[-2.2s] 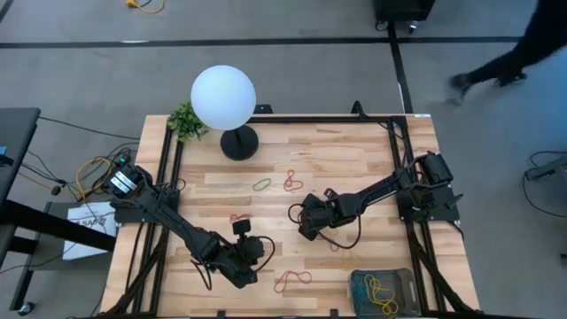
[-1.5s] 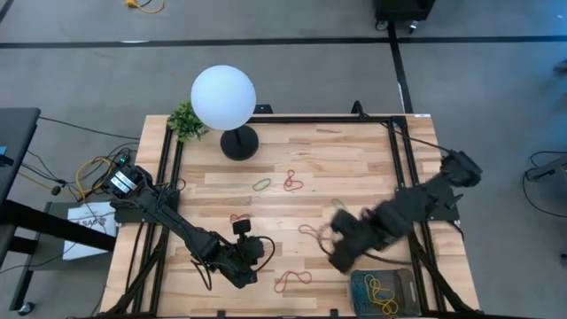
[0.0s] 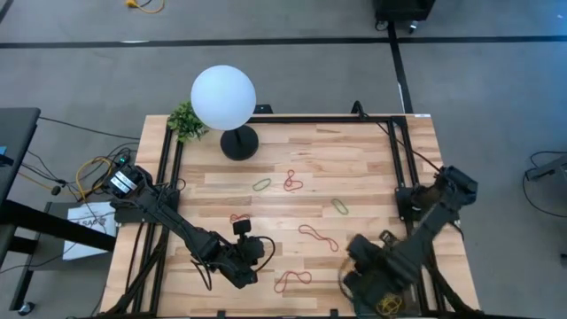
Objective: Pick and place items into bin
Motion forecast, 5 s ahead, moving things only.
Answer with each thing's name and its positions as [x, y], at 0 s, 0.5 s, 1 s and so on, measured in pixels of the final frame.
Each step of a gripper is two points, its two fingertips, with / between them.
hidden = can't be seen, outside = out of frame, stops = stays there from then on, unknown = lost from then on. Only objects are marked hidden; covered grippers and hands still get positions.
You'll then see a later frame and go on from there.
robot's right gripper: [361, 261]/[364, 258] [343, 242]/[346, 239] [351, 252]/[353, 249] [352, 255]/[353, 252] [349, 253]/[351, 250] [347, 250]/[349, 247] [350, 250]/[352, 247] [348, 253]/[349, 250] [347, 251]/[349, 248] [346, 250]/[348, 248] [344, 242]/[345, 239]

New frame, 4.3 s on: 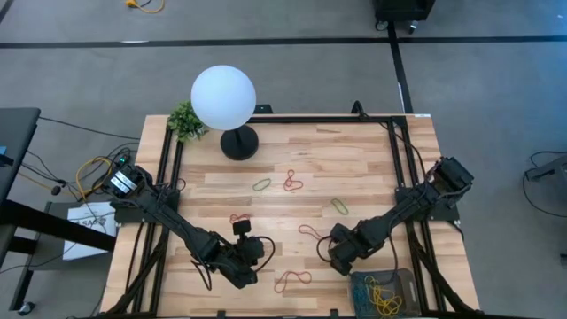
robot's right gripper: [347, 251]/[349, 248] [338, 246]/[339, 243] [343, 242]/[344, 239] [345, 242]/[346, 240] [350, 241]/[352, 239] [346, 244]/[348, 242] [344, 247]/[345, 245] [342, 242]/[342, 241] [341, 240]/[341, 240] [341, 237]/[341, 237] [335, 257]/[339, 251]

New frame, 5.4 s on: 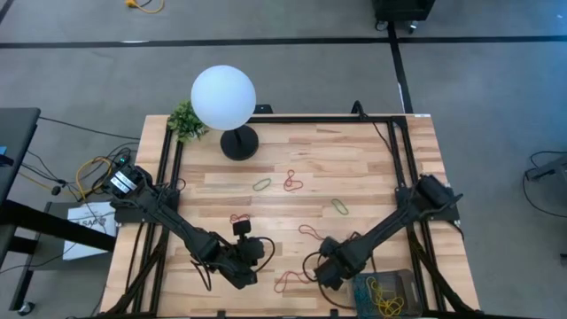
robot's left gripper: [263, 247]/[263, 252] [263, 247]/[263, 251] [263, 247]/[263, 251] [263, 247]/[263, 251] [262, 248]/[263, 252] [264, 250]/[265, 254] [271, 252]/[272, 257] [267, 236]/[268, 240] [243, 217]/[244, 221] [244, 220]/[245, 224] [245, 214]/[246, 216]
robot's right gripper: [342, 266]/[347, 259] [340, 263]/[345, 257] [339, 260]/[342, 257] [347, 256]/[347, 255] [381, 296]/[381, 296] [388, 297]/[392, 293] [341, 267]/[344, 261] [320, 246]/[323, 240] [326, 246]/[330, 242] [326, 250]/[330, 246] [305, 257]/[309, 252]

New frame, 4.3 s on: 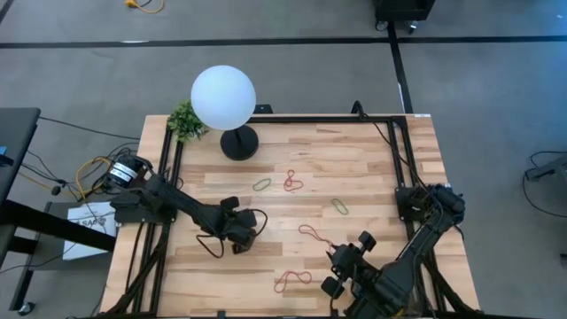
robot's left gripper: [244, 222]/[245, 226] [244, 218]/[245, 221] [248, 216]/[248, 216] [258, 227]/[258, 227] [286, 262]/[286, 262] [295, 264]/[295, 264] [292, 271]/[292, 271] stops
robot's right gripper: [327, 250]/[331, 245] [316, 256]/[319, 251] [287, 251]/[291, 247] [288, 250]/[291, 245] [314, 239]/[318, 235] [318, 260]/[321, 255] [301, 274]/[302, 268] [299, 272]/[300, 265] [292, 278]/[292, 271] [294, 275]/[294, 274] [295, 273]/[295, 273]

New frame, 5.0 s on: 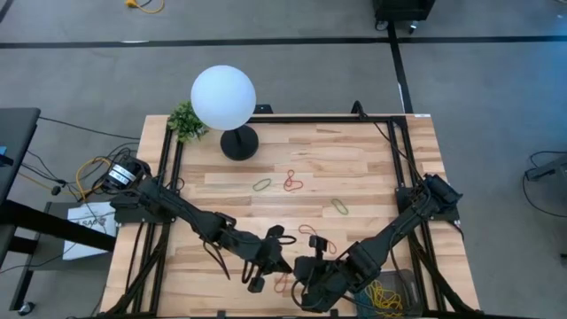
small red rubber band: [292, 276] hidden hidden hidden hidden hidden hidden [387, 293] stops
long red rubber band: [292, 281] [292, 281] [292, 281] [292, 281] [292, 281] [292, 281] [290, 280] [280, 277] hidden hidden hidden
robot's left gripper: [291, 272]/[290, 273] [288, 256]/[286, 265] [281, 255]/[280, 263] [281, 255]/[281, 263] [276, 270]/[274, 277] [288, 269]/[287, 276] [290, 267]/[289, 275] [287, 269]/[287, 269] [279, 264]/[279, 264] [274, 262]/[274, 262] [270, 266]/[270, 266]
robot's right gripper: [295, 273]/[295, 273] [317, 273]/[317, 273] [391, 303]/[391, 303] [399, 297]/[402, 295] [364, 278]/[367, 274] [320, 272]/[323, 267] [307, 268]/[309, 262] [305, 265]/[307, 259] [296, 263]/[297, 257] [283, 273]/[284, 267] [279, 269]/[280, 264]

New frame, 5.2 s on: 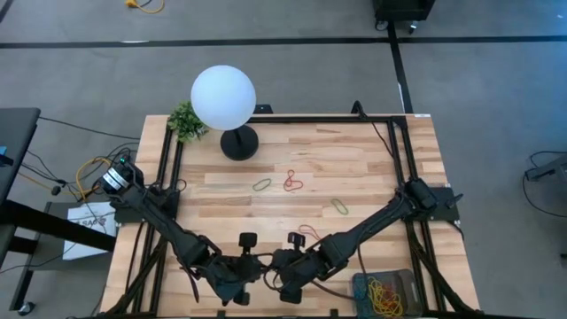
small red rubber band: [387, 293] [387, 293] [387, 293] [387, 293] [387, 293] [387, 293] [393, 293] hidden hidden [399, 292] hidden
long yellow rubber band: [386, 300] [386, 300] [386, 300] [386, 300] [386, 300] [386, 300] [392, 300] [398, 300] [398, 299] [396, 297] [392, 296]
robot's left gripper: [269, 269]/[269, 269] [267, 272]/[267, 272] [268, 272]/[268, 272] [264, 272]/[264, 272] [264, 271]/[264, 272] [265, 267]/[264, 273] [258, 261]/[258, 267] [255, 258]/[255, 264] stops
robot's right gripper: [276, 271]/[277, 266] [267, 275]/[268, 269] [265, 275]/[265, 270] [267, 273]/[267, 273] [268, 273]/[268, 273] [271, 272]/[271, 272] [360, 278]/[360, 278] [365, 283]/[365, 282] [348, 267]/[348, 266] [382, 292]/[382, 292] [400, 299]/[400, 298]

